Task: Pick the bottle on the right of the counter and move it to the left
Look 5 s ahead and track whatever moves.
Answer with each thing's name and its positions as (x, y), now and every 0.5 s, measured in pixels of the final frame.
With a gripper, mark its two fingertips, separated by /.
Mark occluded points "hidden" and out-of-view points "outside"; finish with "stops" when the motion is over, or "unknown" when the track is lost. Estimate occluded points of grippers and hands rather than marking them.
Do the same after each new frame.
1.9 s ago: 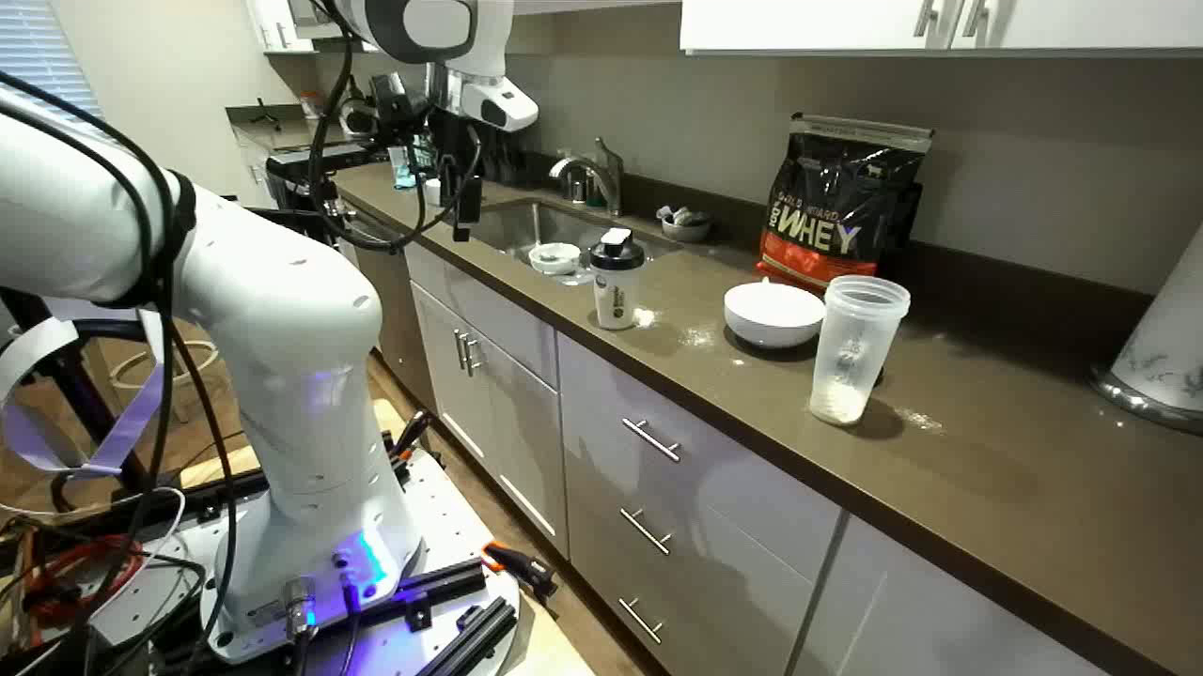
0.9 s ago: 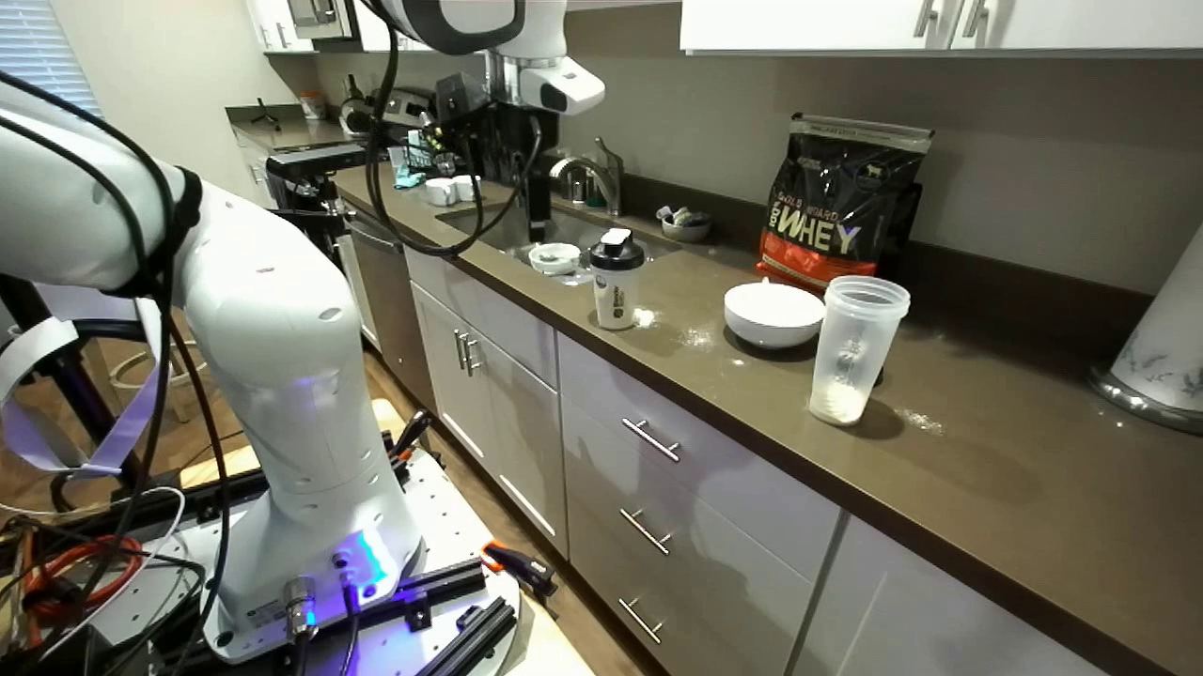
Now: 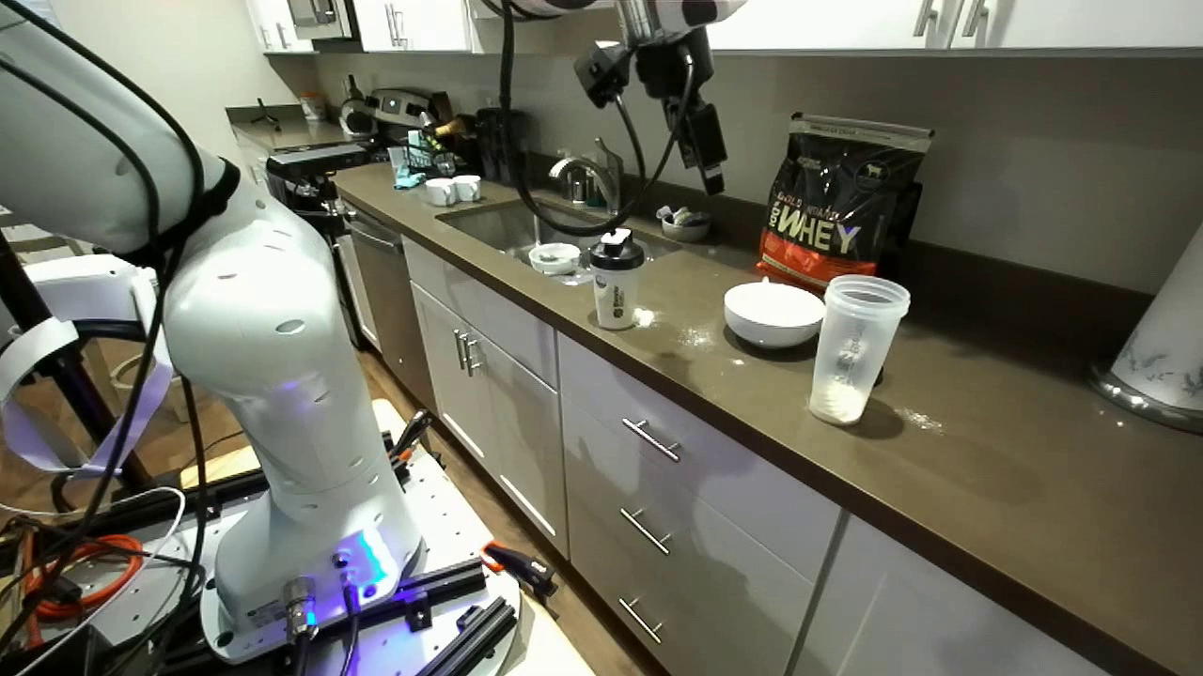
gripper: (714, 194)/(694, 168) (783, 209)/(757, 186) (819, 258)/(799, 227) (831, 261)/(812, 228) (917, 260)/(895, 226) (920, 276)/(904, 246) (897, 289)/(886, 260) (857, 319)/(852, 288) (845, 334)/(842, 302) (848, 331)/(846, 309) (865, 334)/(863, 311)

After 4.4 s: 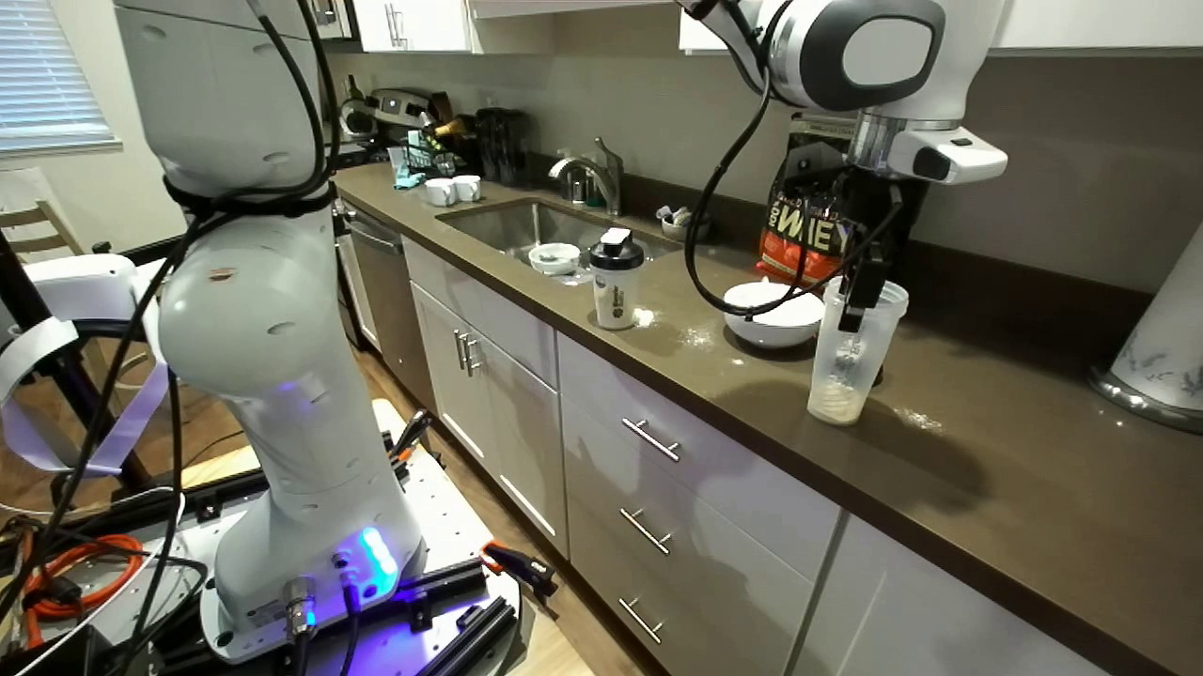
tall translucent shaker bottle: (855, 347) (859, 346) (863, 345) (866, 341) (857, 300) (827, 263) (789, 228) (755, 202) (729, 196) (698, 200) (671, 214)
gripper: (847, 331)/(845, 308) (862, 334)/(860, 309) (873, 333)/(872, 323) (883, 329)/(882, 326) (874, 293)/(873, 289) (849, 229)/(849, 226) (803, 197)/(802, 194) (768, 185)/(767, 183) (742, 179)/(741, 176) (712, 185)/(710, 182) (684, 200)/(682, 198)

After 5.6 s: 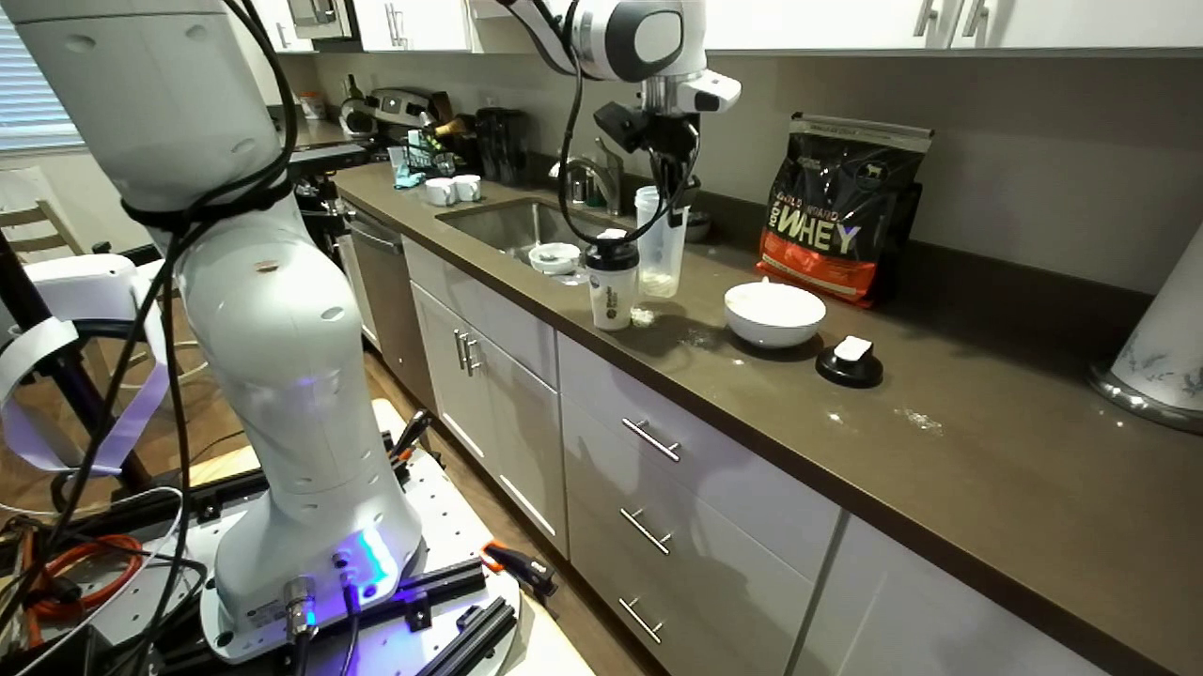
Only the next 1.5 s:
tall translucent shaker bottle: (660, 242) (662, 253) (667, 261) (669, 265)
gripper: (676, 226)/(674, 224) (676, 237)/(674, 235) (683, 244)/(681, 242) (699, 238)/(685, 226)

